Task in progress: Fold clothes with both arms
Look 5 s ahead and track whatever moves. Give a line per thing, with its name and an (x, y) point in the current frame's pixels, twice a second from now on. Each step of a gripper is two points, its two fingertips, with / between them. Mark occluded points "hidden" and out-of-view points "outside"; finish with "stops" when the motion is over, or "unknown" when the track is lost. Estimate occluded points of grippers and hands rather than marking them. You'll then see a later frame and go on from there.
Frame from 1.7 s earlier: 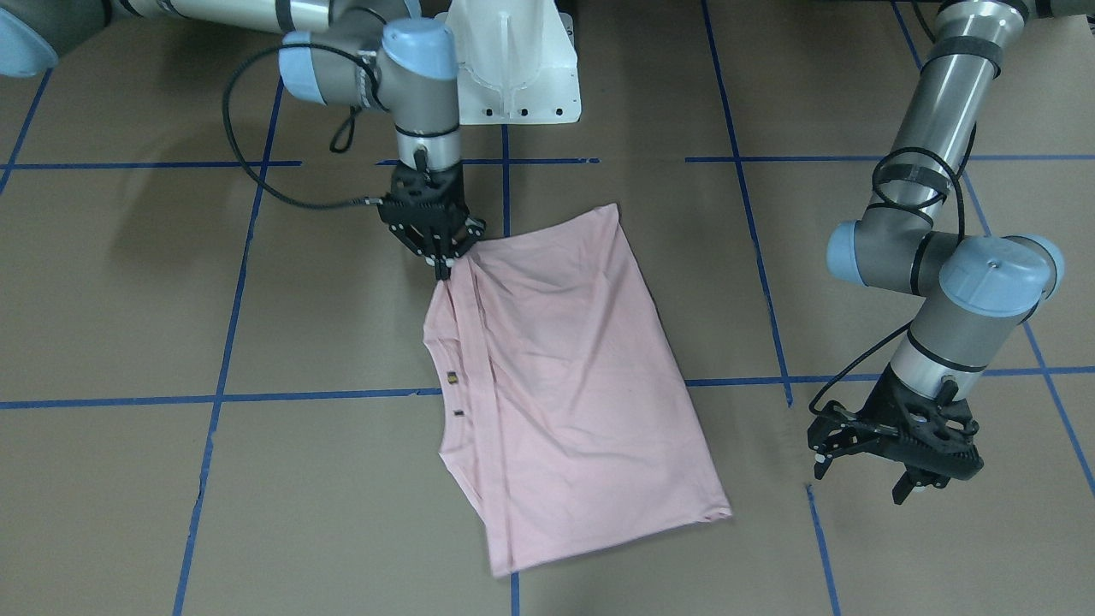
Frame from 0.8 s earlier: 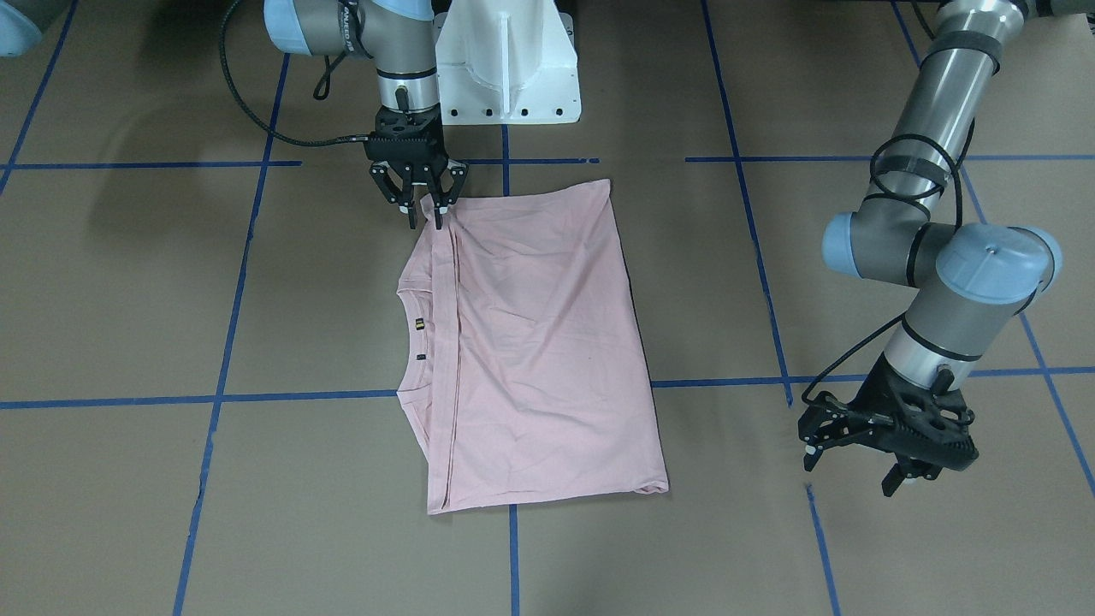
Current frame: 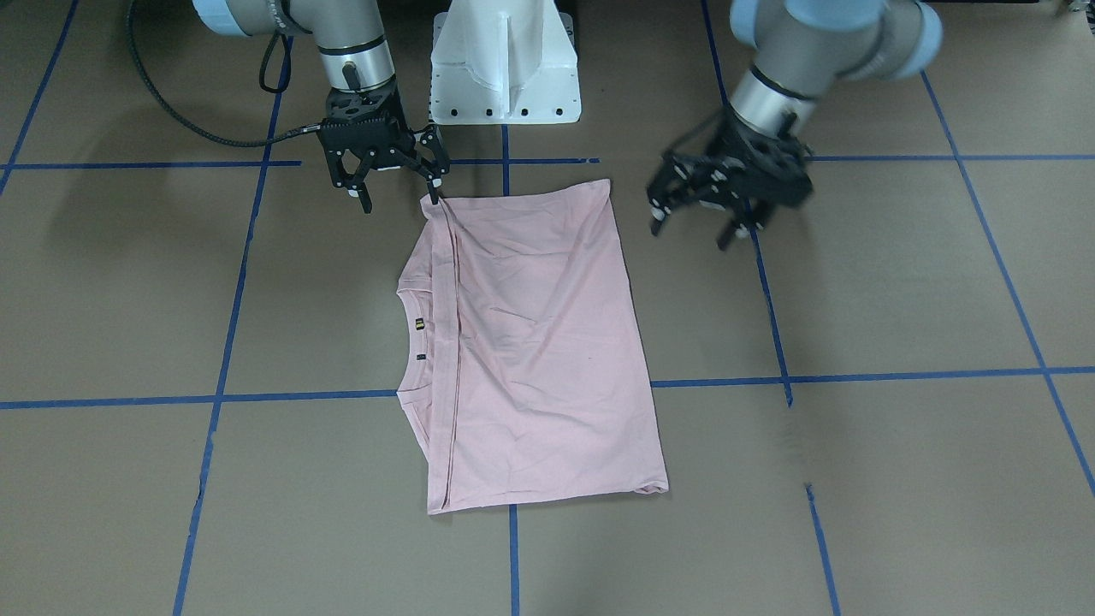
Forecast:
robot's left gripper: (720, 253)/(658, 239) (633, 179)/(583, 176) (617, 187)/(585, 189) (613, 186)/(584, 188) (604, 187)/(588, 189) (594, 187)/(593, 187) stops
robot's right gripper: (433, 204)/(372, 213) (433, 207)/(371, 217) (433, 207)/(371, 217) (433, 207)/(371, 217) (432, 208)/(370, 218) (440, 218)/(382, 223) (458, 228)/(412, 222) (461, 223)/(421, 214) (476, 226)/(441, 218) (471, 218)/(435, 208) (464, 218)/(429, 208)

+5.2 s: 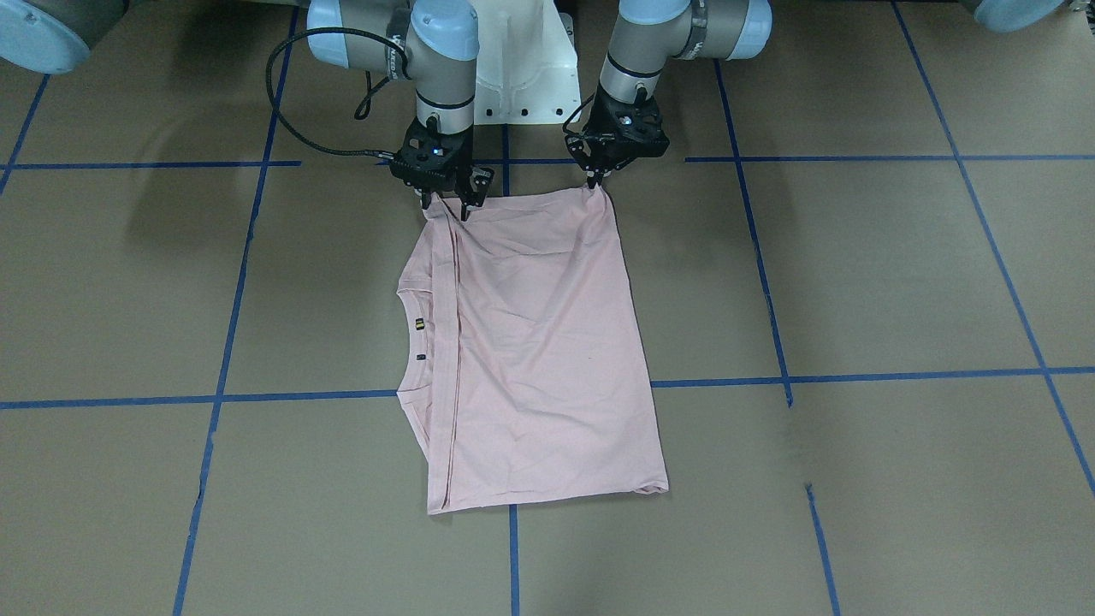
pink shirt: (527, 352) (527, 352) (527, 352) (520, 322) (504, 254) (500, 255) (501, 280) (502, 298) (503, 309) stops
robot's left gripper: (592, 187)/(592, 187) (592, 187)/(592, 187) (591, 187)/(591, 187) (583, 167)/(582, 166) (582, 94)/(581, 94) (590, 101)/(589, 101) (611, 204)/(610, 204) (613, 277)/(613, 277) (626, 328)/(615, 327) (671, 350)/(615, 340) (682, 350)/(618, 336)
robot's right gripper: (464, 218)/(428, 208) (458, 220)/(435, 212) (452, 216)/(449, 215) (458, 197)/(455, 196) (436, 114)/(433, 114) (427, 113)/(424, 112) (433, 188)/(430, 187) (443, 273)/(440, 272) (440, 359)/(423, 355) (462, 370)/(402, 360) (503, 311)/(443, 308)

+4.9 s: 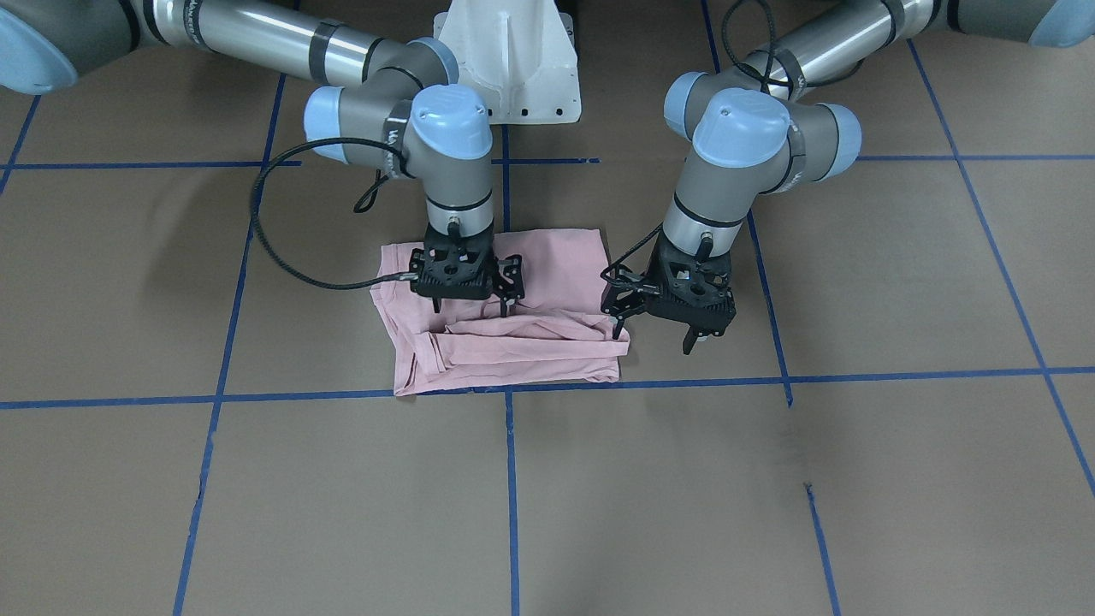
robot's left gripper: (682, 350)/(618, 336) (683, 350)/(619, 336) (685, 349)/(621, 337) (659, 334)/(599, 326) (620, 305)/(562, 299) (643, 347)/(585, 346) (731, 426)/(663, 423) (754, 372)/(680, 358) (1004, 324)/(904, 298) outside outside
robot's right gripper: (501, 316)/(440, 313) (487, 323)/(427, 321) (438, 404)/(373, 394) (389, 437)/(313, 433) (380, 419)/(302, 419) (372, 419)/(295, 418) (363, 418)/(287, 417) (317, 410)/(238, 415) (60, 429)/outside outside outside

